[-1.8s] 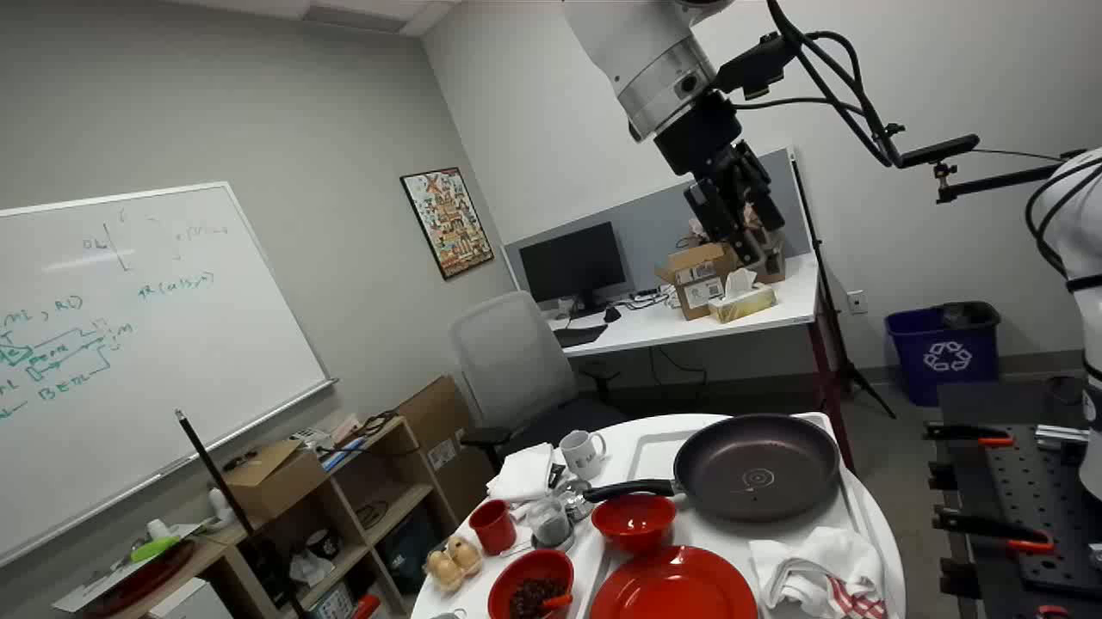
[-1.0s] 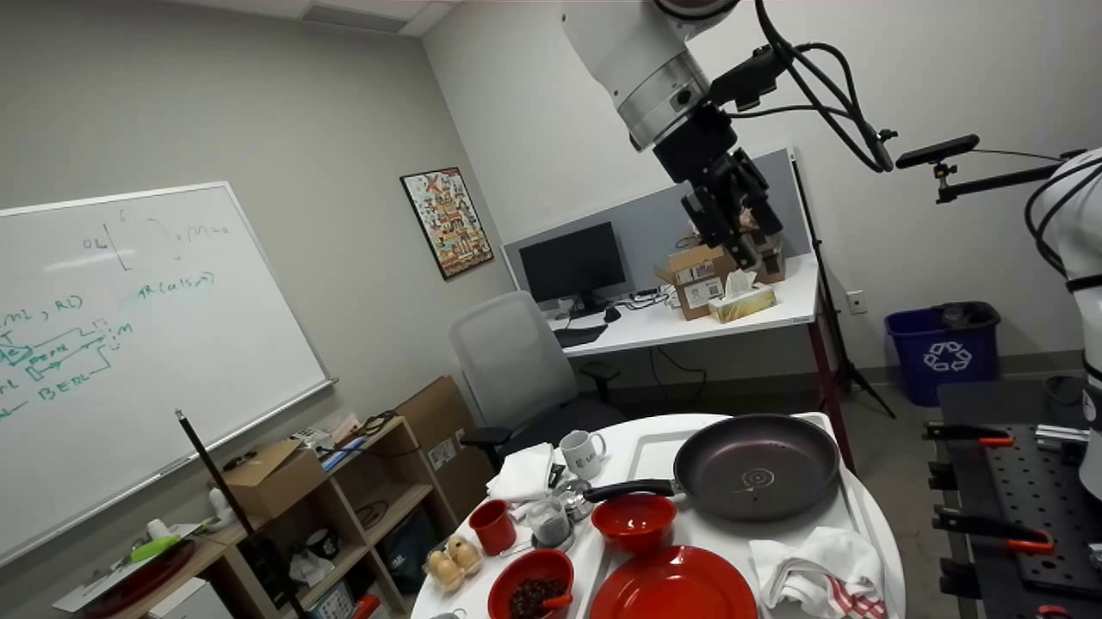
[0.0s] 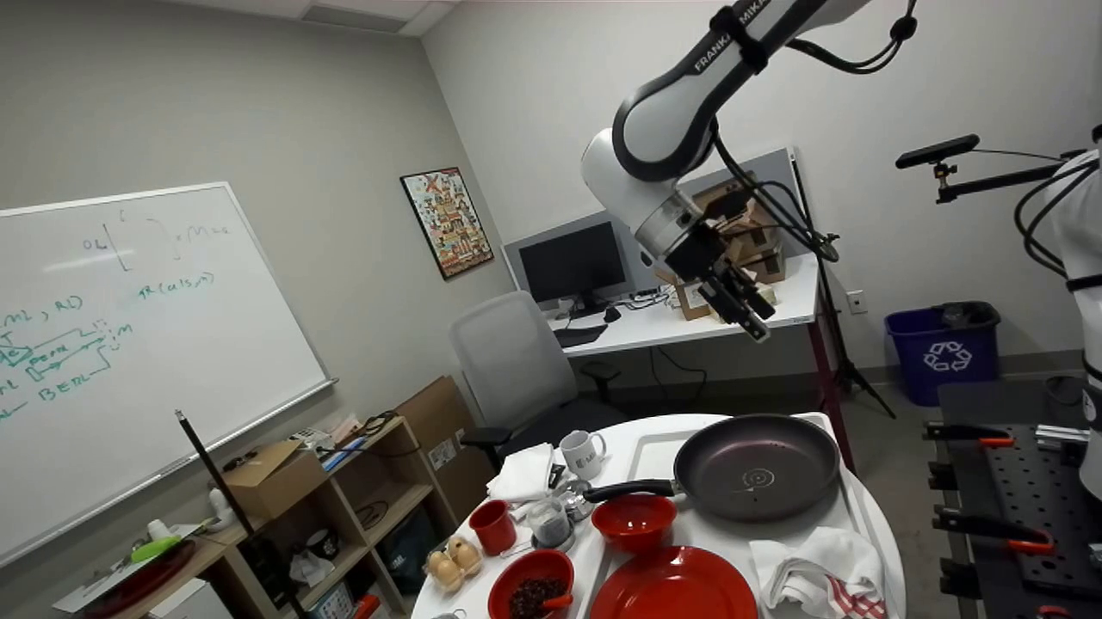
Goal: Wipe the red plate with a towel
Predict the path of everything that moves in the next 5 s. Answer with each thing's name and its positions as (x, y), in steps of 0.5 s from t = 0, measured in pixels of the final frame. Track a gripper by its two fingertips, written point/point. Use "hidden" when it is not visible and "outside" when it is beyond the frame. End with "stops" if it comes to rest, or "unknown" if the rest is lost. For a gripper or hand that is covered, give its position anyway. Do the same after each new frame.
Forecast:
gripper: (769, 315)/(764, 337) (783, 368)/(793, 391) (798, 404)/(815, 427) (797, 405)/(813, 428) (782, 437)/(799, 461) (793, 486)/(821, 508) (791, 511)/(827, 533) (785, 532)/(824, 555) (786, 546)/(827, 569) (792, 556)/(833, 580) (809, 572)/(833, 586)

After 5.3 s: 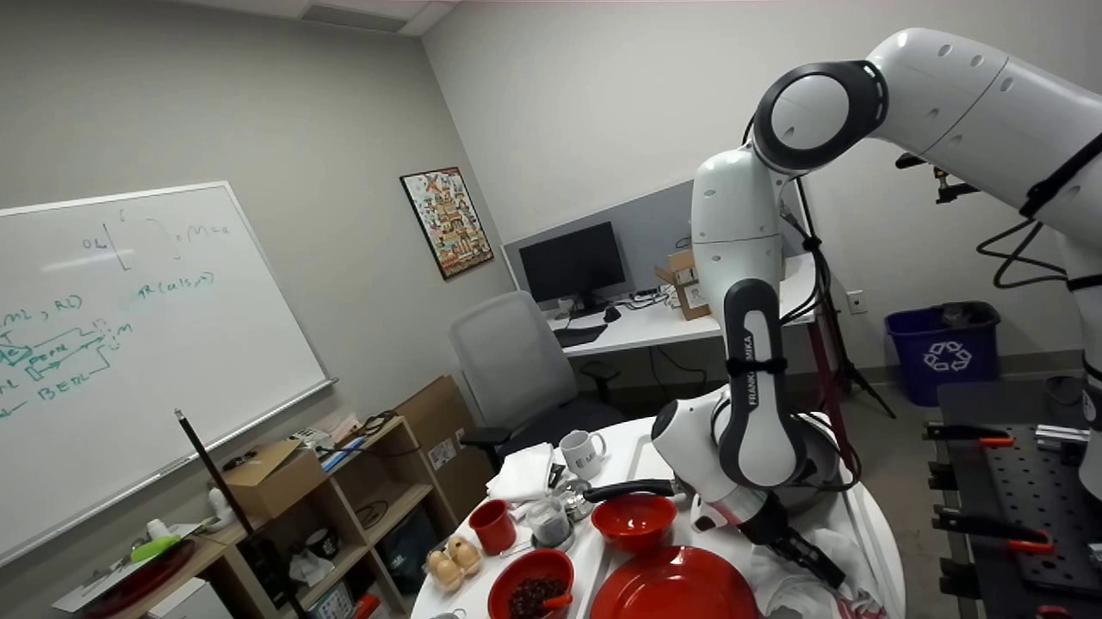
gripper: (818, 579)/(830, 586) (811, 587)/(815, 589) (801, 580)/(805, 582) (800, 567)/(820, 578) (793, 562)/(835, 588) (777, 553)/(820, 583) (762, 535)/(802, 566) (764, 532)/(801, 563) (768, 537)/(805, 566) stops

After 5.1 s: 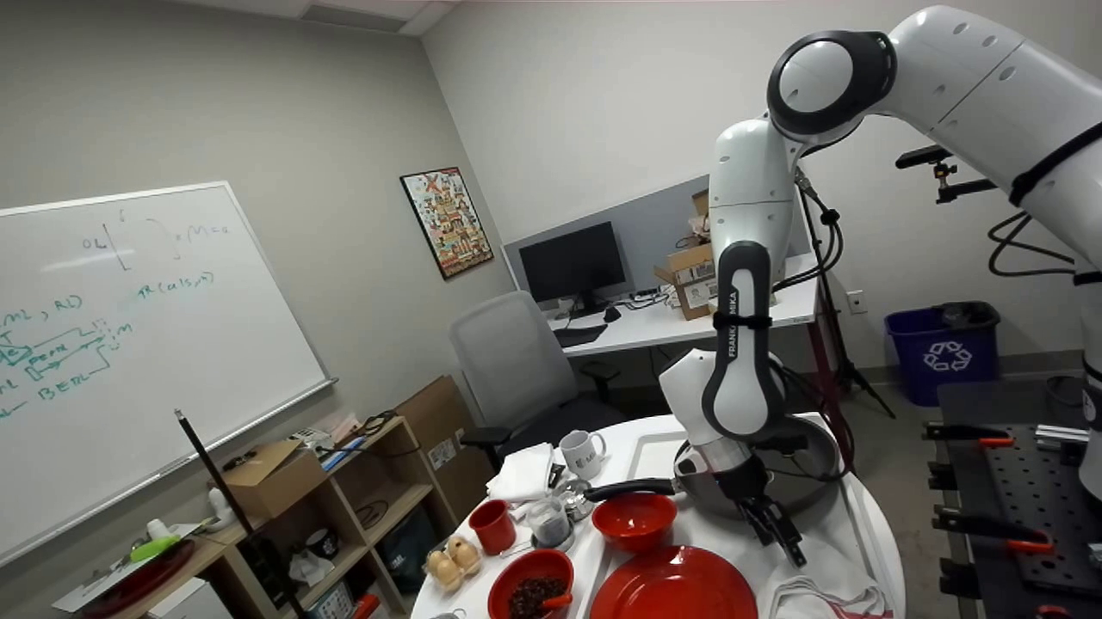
gripper: (768, 542)/(799, 565) (764, 536)/(793, 558) (764, 536)/(794, 558) (764, 536)/(794, 557) (761, 536)/(791, 557) (758, 538)/(788, 563) (757, 541)/(788, 570) (761, 547)/(793, 577) (773, 564)/(808, 595) (785, 580)/(814, 604) (792, 591)/(800, 597)

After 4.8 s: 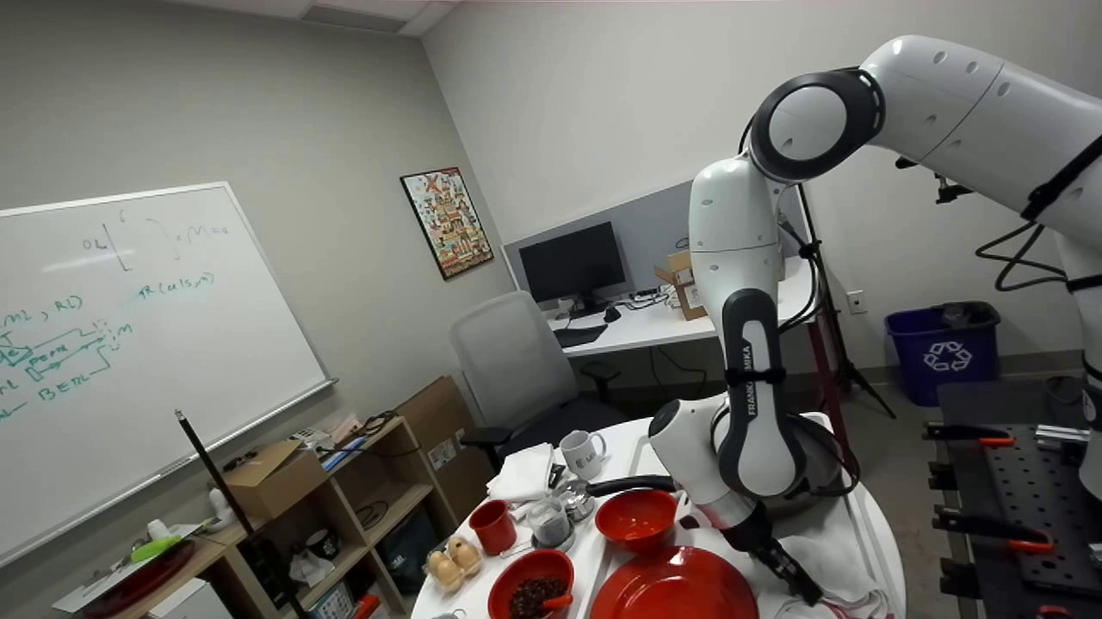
white towel with red stripes: (825, 588) (825, 590) (826, 595) (828, 597) (826, 596) (807, 592) (752, 568) (719, 570) (698, 588) (669, 577) (656, 557)
gripper: (789, 587)/(806, 600) (795, 598)/(797, 600) (792, 586)/(807, 597) (793, 583)/(805, 592) (798, 585)/(801, 588) (781, 570)/(785, 573) (713, 527)/(716, 530) (690, 533)/(693, 536) (687, 562)/(690, 566) (660, 545)/(662, 548) (627, 505)/(628, 509)

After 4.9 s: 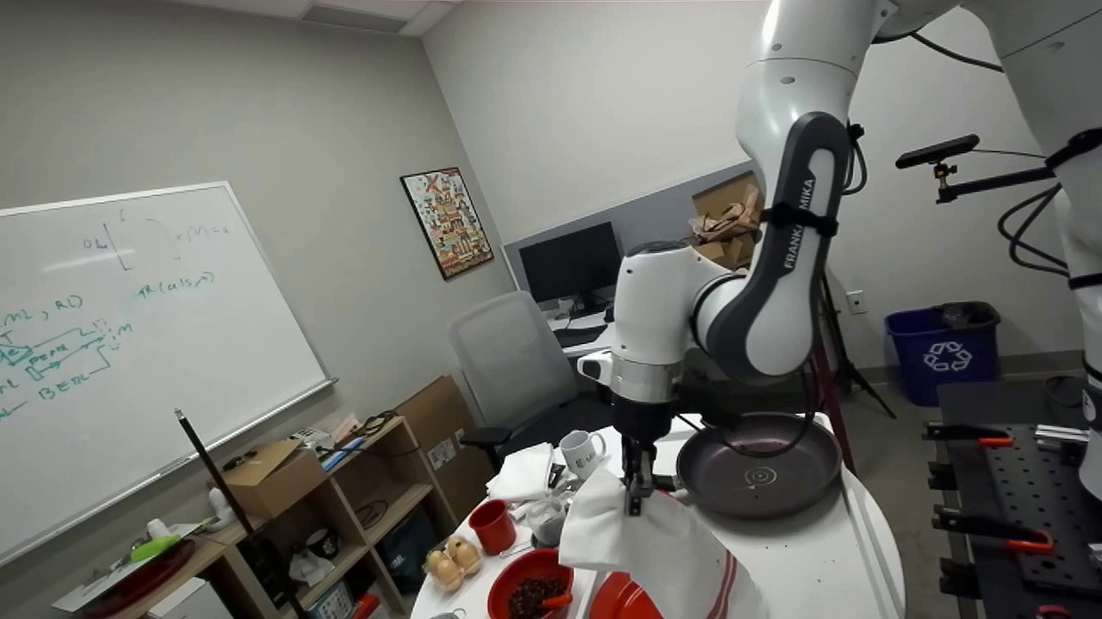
white towel with red stripes: (658, 559) (645, 550) (637, 575) (650, 596) (680, 602) (697, 604) (706, 607) (715, 611) (705, 597) (684, 574) (678, 579)
red plate: (673, 600) (673, 600) (673, 600) (673, 600) (678, 600) (684, 601) (690, 602) (695, 603) (693, 597) stops
gripper: (630, 512)/(631, 515) (626, 496)/(626, 499) (613, 529)/(613, 533) (633, 565)/(633, 569) (689, 596)/(691, 600) (692, 596)/(694, 600) (700, 610)/(703, 614) outside (695, 603)/(698, 606) (670, 557)/(672, 560) (668, 564)/(671, 567)

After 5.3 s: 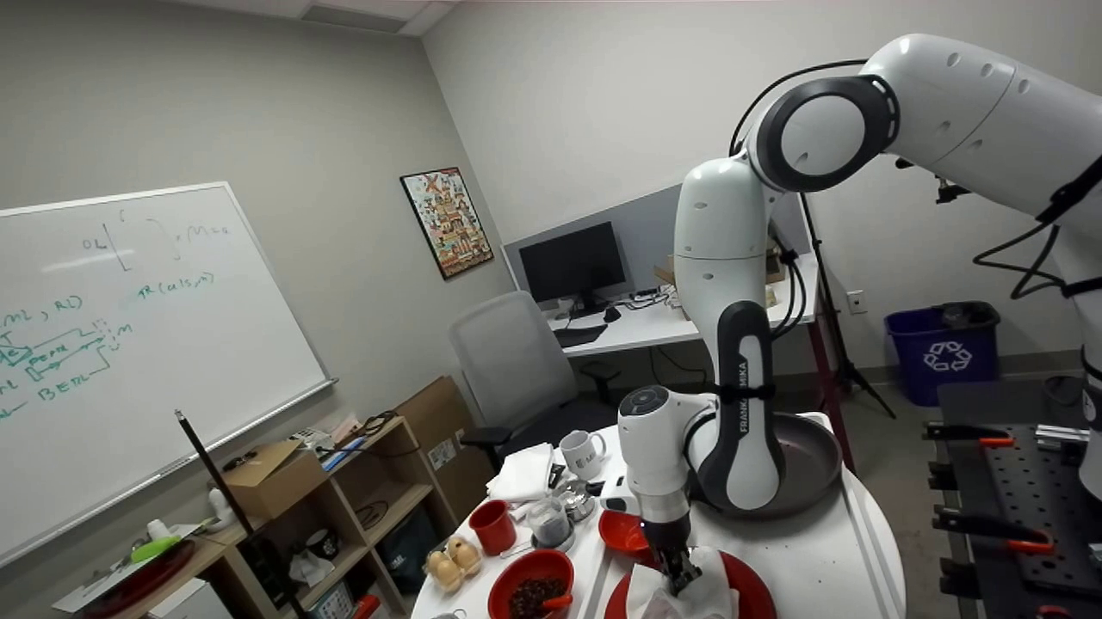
white towel with red stripes: (682, 593) (703, 608) (698, 601) (692, 592) (687, 585) (716, 591) (764, 593) (802, 586) (793, 573) (769, 581) (747, 600)
red plate: (689, 602) (700, 603) (705, 600) (710, 596) (714, 593) (742, 599) (771, 603) (787, 601) (785, 593) stops
gripper: (673, 590)/(676, 594) (696, 617)/outside outside (700, 598)/(703, 601) (679, 575)/(681, 579) (703, 578)/(706, 582) (764, 589)/(768, 592) (794, 575)/(797, 578) (772, 548)/(775, 551) (749, 571)/(752, 575) (708, 593)/(711, 596)

